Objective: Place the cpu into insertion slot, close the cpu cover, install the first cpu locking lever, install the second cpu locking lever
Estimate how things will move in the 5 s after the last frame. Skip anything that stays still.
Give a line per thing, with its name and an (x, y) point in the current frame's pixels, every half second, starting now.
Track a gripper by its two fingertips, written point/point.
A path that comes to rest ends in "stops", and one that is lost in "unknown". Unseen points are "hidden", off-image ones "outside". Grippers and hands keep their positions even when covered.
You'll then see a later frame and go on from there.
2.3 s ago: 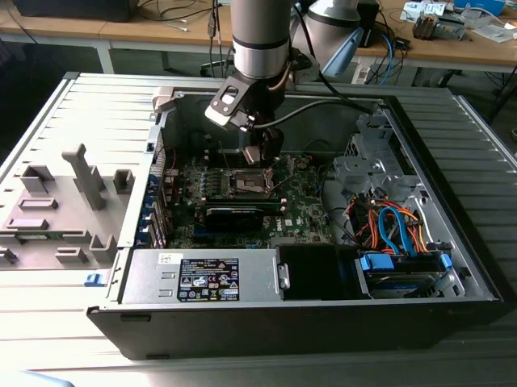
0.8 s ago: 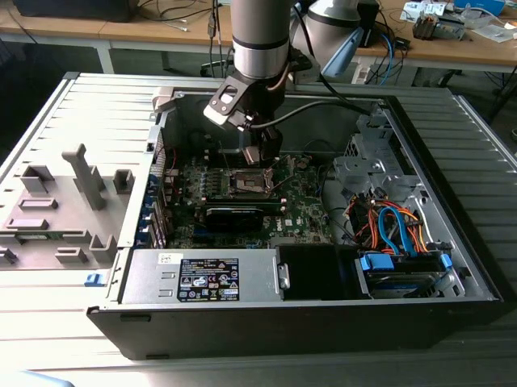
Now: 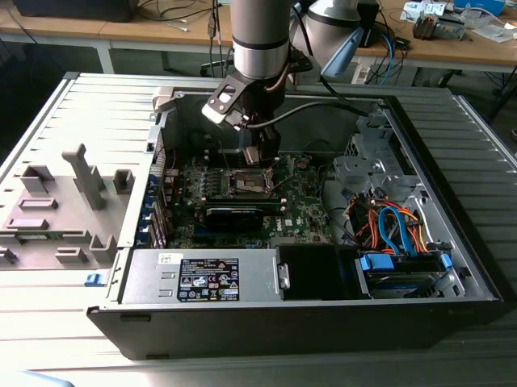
gripper: (264, 166)/(258, 150) (264, 167)/(259, 150) (264, 167)/(259, 150) (264, 167)/(260, 150) (263, 168)/(260, 151) (263, 168)/(260, 152) (263, 168)/(260, 152) (262, 169)/(260, 152) (262, 174)/(259, 157) stops

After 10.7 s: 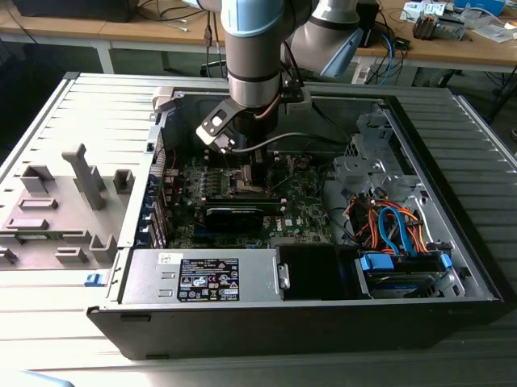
gripper: (258, 185)/(256, 168) (258, 185)/(256, 169) (256, 186)/(254, 169) (255, 188)/(253, 171) (254, 189)/(253, 172) (254, 190)/(252, 174) stops

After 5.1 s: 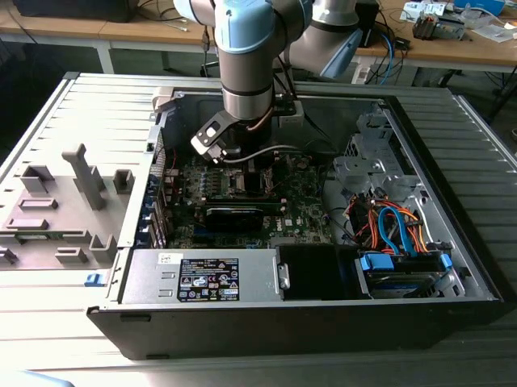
gripper: (253, 195)/(252, 176) (253, 195)/(252, 174) (253, 193)/(252, 172) (253, 192)/(252, 171) (253, 191)/(252, 170) (253, 191)/(252, 170) (253, 191)/(252, 170) (253, 186)/(252, 169) (253, 183)/(253, 174) stops

